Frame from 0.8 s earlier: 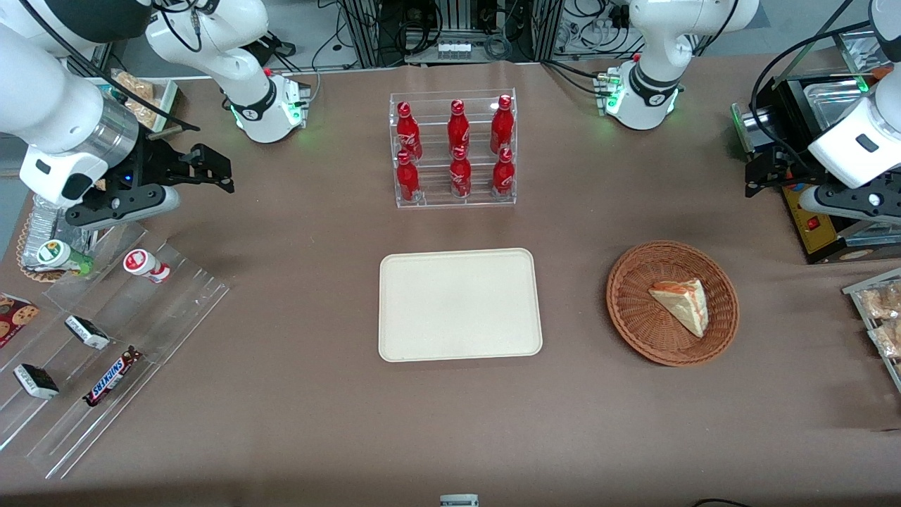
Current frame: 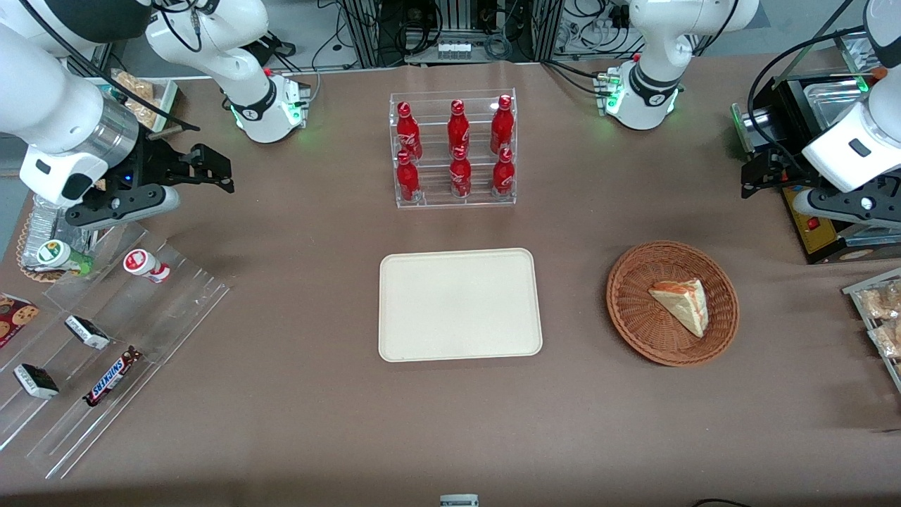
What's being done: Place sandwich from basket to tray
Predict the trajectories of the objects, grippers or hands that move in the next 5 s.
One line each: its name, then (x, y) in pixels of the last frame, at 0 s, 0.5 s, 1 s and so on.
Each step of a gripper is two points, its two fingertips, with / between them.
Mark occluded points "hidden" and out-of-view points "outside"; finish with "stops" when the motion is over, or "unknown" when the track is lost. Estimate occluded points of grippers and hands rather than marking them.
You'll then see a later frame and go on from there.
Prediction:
triangular sandwich: (683, 304) (683, 304) (683, 304) (683, 304) (683, 304) (683, 304) (682, 308) (620, 309) (549, 309) (485, 311) (462, 311)
gripper: (745, 193)/(805, 202) (741, 195)/(799, 204) (706, 238)/(755, 246) (680, 264)/(723, 267) (679, 288)/(710, 269) (677, 306)/(699, 282) (686, 304)/(692, 297) (625, 303)/(632, 298) (528, 299)/(534, 296) (468, 291)/(473, 291) (452, 295)/(465, 293)

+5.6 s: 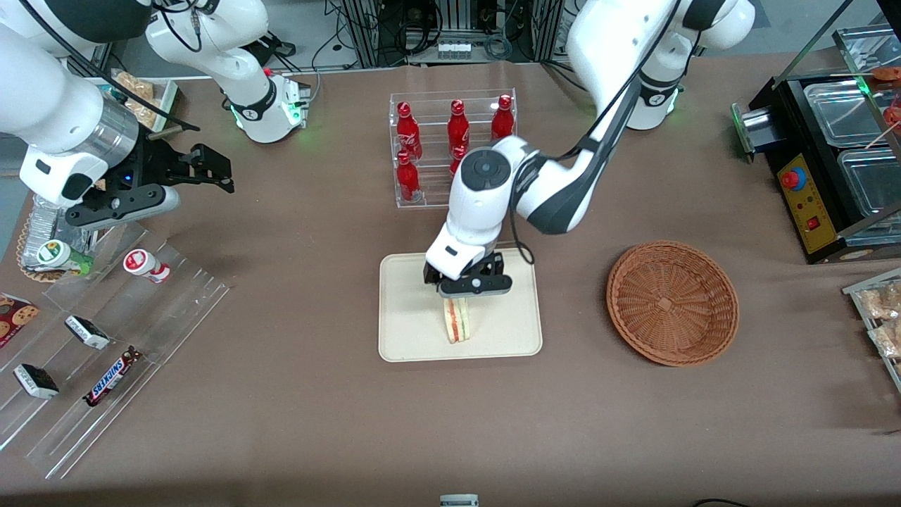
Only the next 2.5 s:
gripper: (440, 289)/(481, 285) (494, 279)/(540, 269) (586, 292)/(630, 275) (672, 276)/(720, 260) (726, 235)/(779, 225) (757, 206)/(814, 201)

